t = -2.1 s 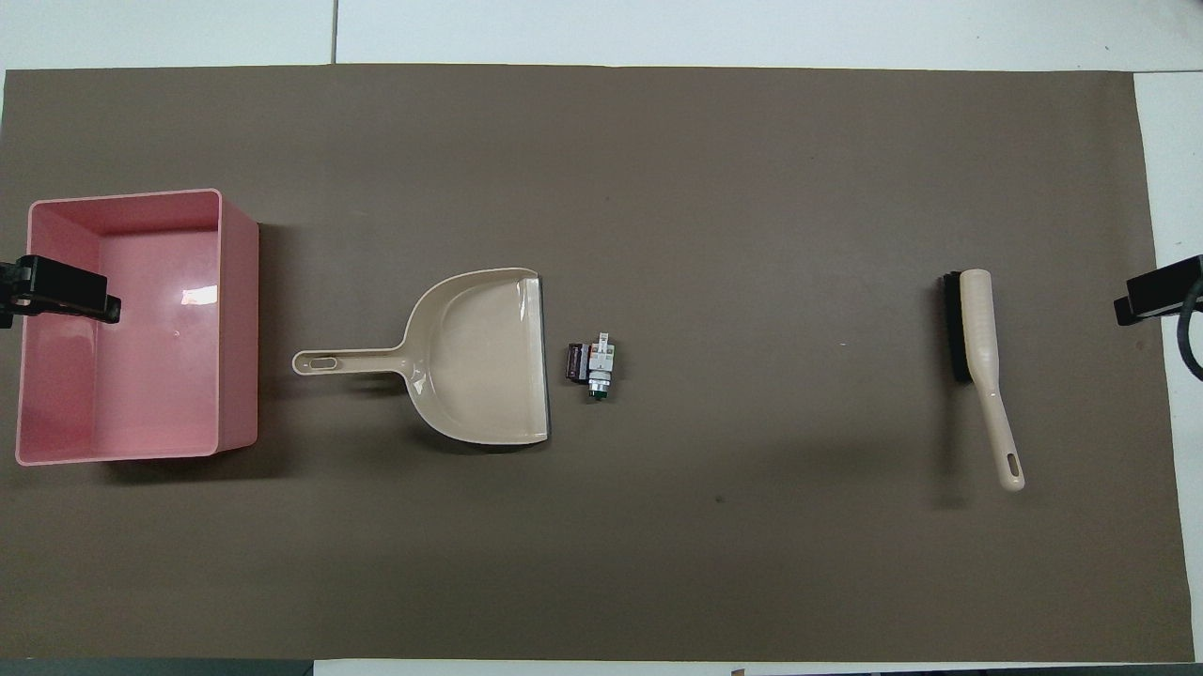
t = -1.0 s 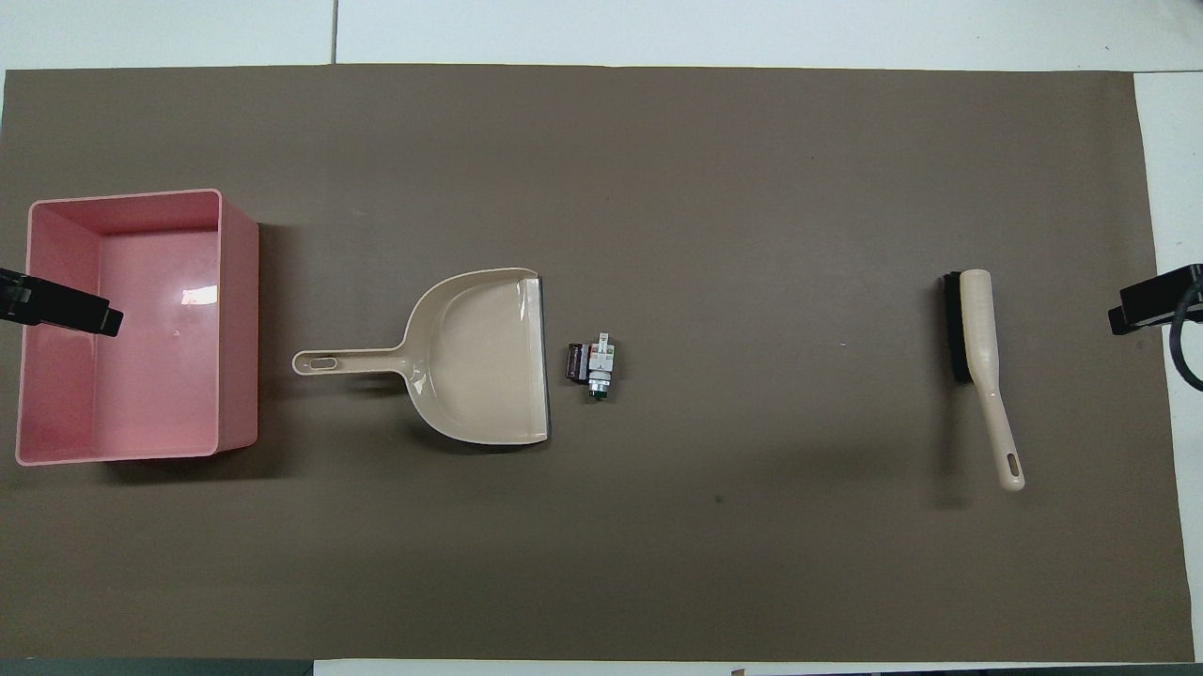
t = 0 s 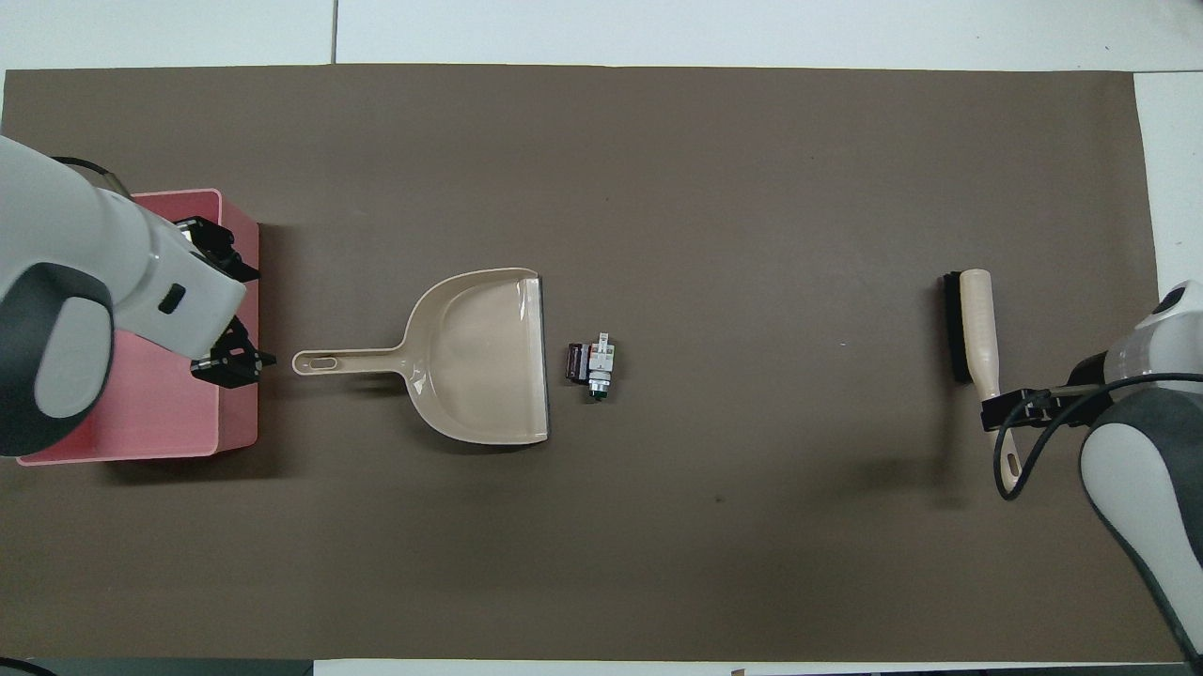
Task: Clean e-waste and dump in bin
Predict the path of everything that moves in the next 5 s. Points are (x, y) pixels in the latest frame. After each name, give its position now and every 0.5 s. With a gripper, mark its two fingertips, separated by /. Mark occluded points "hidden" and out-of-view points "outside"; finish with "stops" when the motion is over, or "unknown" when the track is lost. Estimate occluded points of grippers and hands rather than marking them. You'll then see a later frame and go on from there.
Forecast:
beige hand brush with black bristles: (981, 368) (981, 368) (981, 368) (981, 368) (981, 368) (981, 364) (937, 354) (773, 359) (734, 372) (705, 384) (677, 388)
robot's left gripper: (257, 354)/(242, 276) (341, 375)/(334, 305) (365, 382)/(357, 317) (376, 383)/(365, 319) (378, 383)/(366, 323) (379, 386)/(368, 328) (378, 368)/(374, 345) (362, 362)/(358, 337) (359, 367)/(360, 341) stops
robot's right gripper: (1071, 415)/(991, 419) (1034, 418)/(963, 420) (1036, 422)/(972, 422) (1021, 425)/(977, 426) (1018, 428)/(978, 429) (1006, 430)/(987, 431) (1000, 407)/(979, 410) (818, 427)/(796, 432) (771, 445)/(750, 449) (738, 457)/(718, 460) (699, 466)/(680, 468)

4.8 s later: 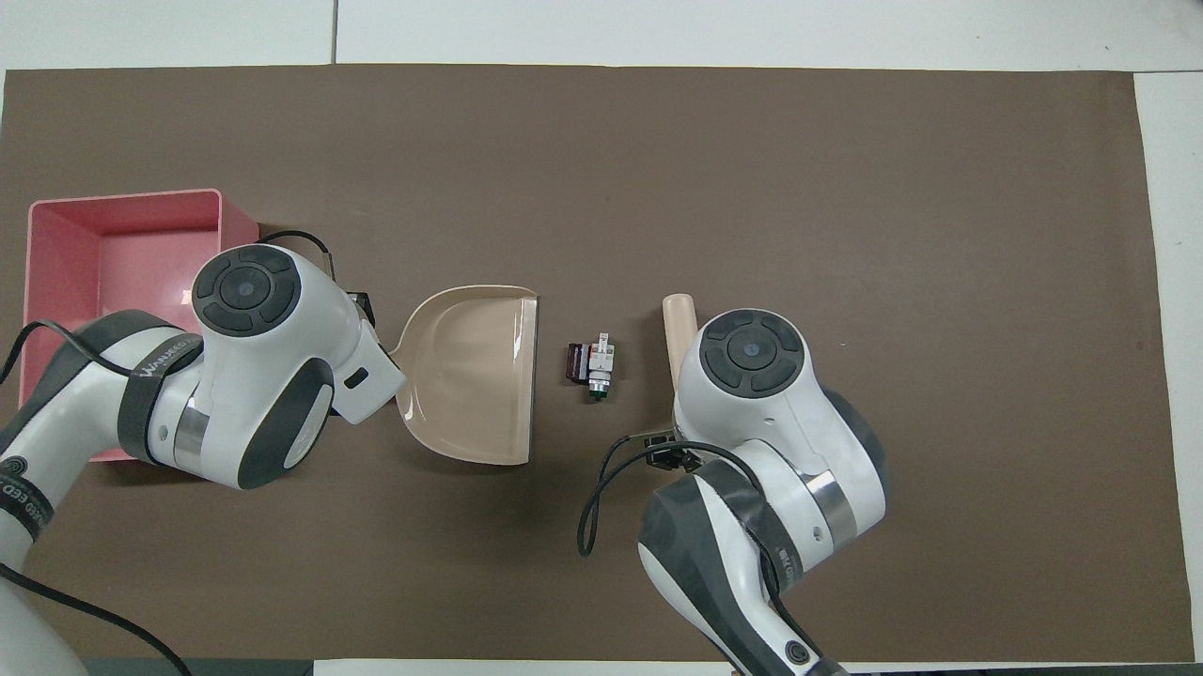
beige dustpan: (451, 372) (451, 374) (451, 374) (451, 374) (451, 374) (446, 365) (451, 362) (377, 326) (247, 291) (129, 298) (65, 318)
beige hand brush with black bristles: (688, 385) (655, 394) (619, 397) (576, 399) (533, 397) (526, 400) (691, 343) (895, 326) (990, 339) (1004, 355) (1004, 361)
black cylindrical capacitor: (577, 362) (577, 362) (565, 361) (532, 358) (467, 350) (461, 342) (472, 338) (367, 302) (229, 272) (106, 280) (94, 310)
grey and green push-button switch: (600, 366) (599, 366) (586, 366) (552, 366) (503, 364) (493, 359) (500, 355) (430, 317) (303, 280) (181, 288) (122, 310)
robot's left gripper: (363, 373)/(365, 348) (364, 375)/(365, 350) (363, 377)/(365, 352) (363, 378)/(365, 353) (363, 378)/(364, 353) (358, 372)/(359, 347) (365, 370)/(366, 346) (304, 345)/(305, 319) (149, 317)/(147, 289) outside outside
robot's right gripper: (712, 461)/(692, 463) (676, 471)/(656, 472) (638, 471)/(619, 472) (591, 476)/(572, 477) (538, 478)/(518, 477) (533, 482)/(514, 481) (717, 419)/(694, 420) (932, 394)/(909, 395) (1034, 399)/(1013, 401) (1040, 418)/(1020, 420) (1039, 421)/(1018, 423)

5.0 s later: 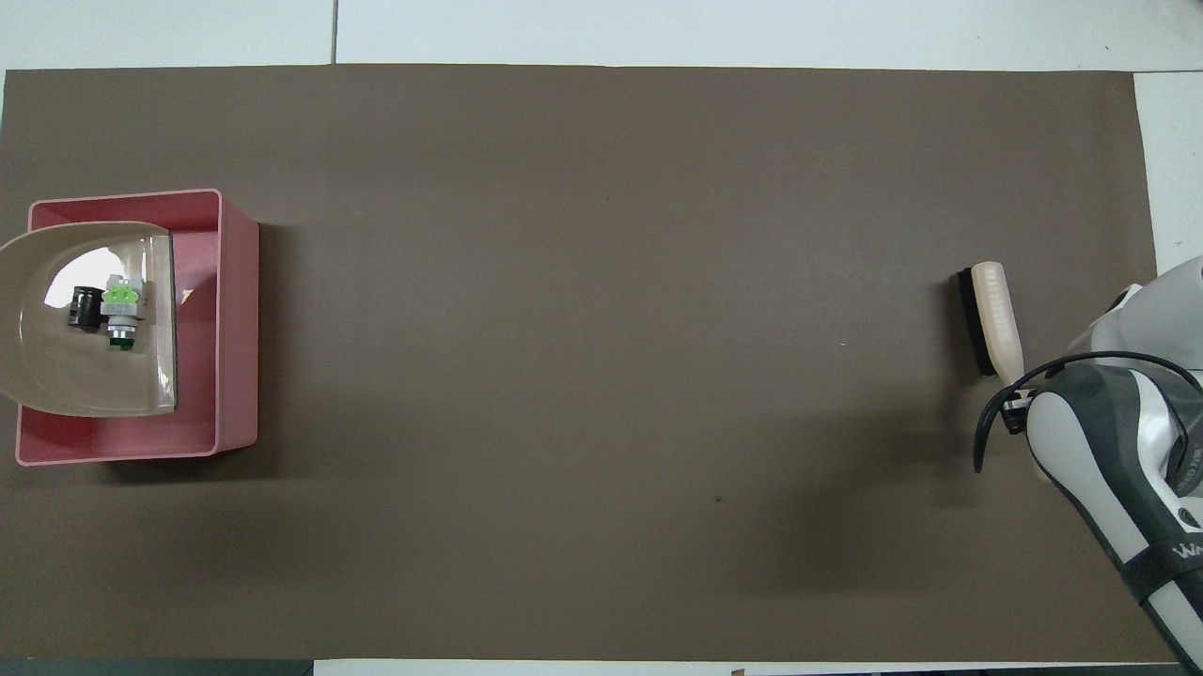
beige dustpan: (64, 317) (75, 330) (45, 311) (164, 308) (345, 332) (384, 332) (405, 332) stops
black cylindrical capacitor: (86, 308) (218, 337) (212, 398) hidden (212, 400) hidden hidden hidden (211, 396) stops
robot's left gripper: outside outside outside (44, 306)/(48, 275) (268, 343)/(270, 316) (322, 340)/(323, 315) (319, 332)/(320, 308) (321, 341)/(323, 311) (296, 354)/(282, 284) (236, 373)/(171, 334) (140, 308)/(46, 291)
robot's right gripper: (1039, 421)/(1018, 423) (1035, 424)/(1014, 425) (1054, 423)/(1009, 425) (1088, 399)/(1010, 403) (1131, 338)/(1040, 345) outside/(1122, 307) outside/(1108, 311) outside/(1107, 308) outside/(1110, 309) stops

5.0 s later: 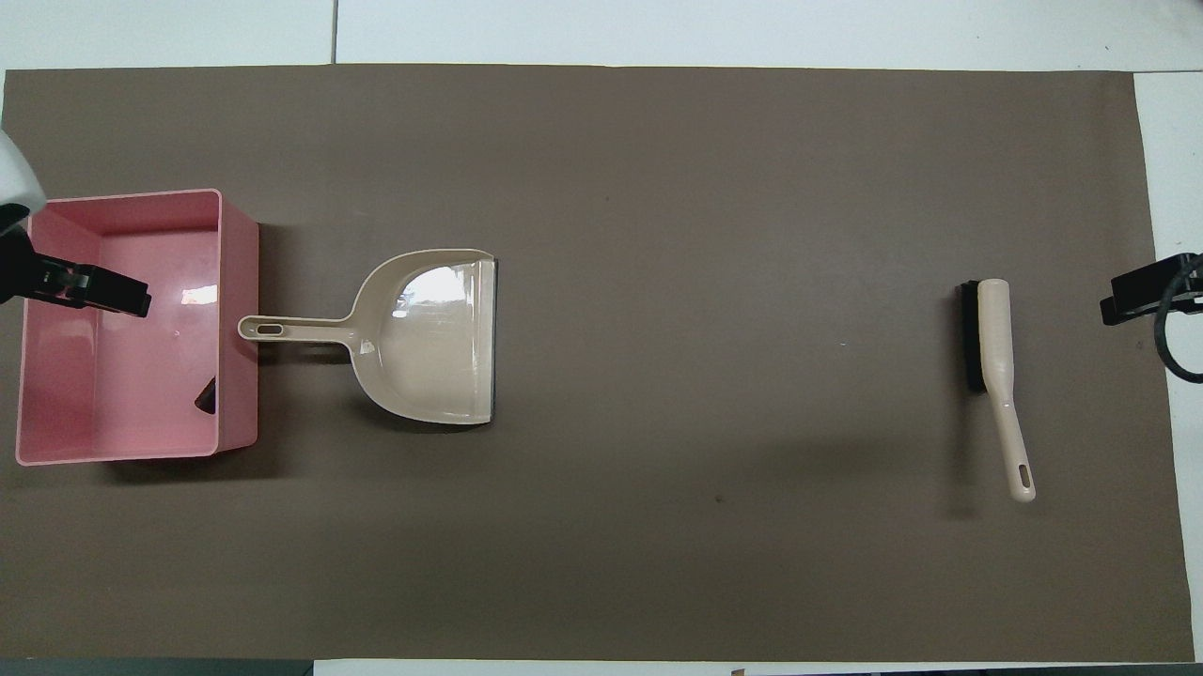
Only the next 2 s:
robot's left gripper: (133, 303)/(37, 288) (89, 294)/outside stops

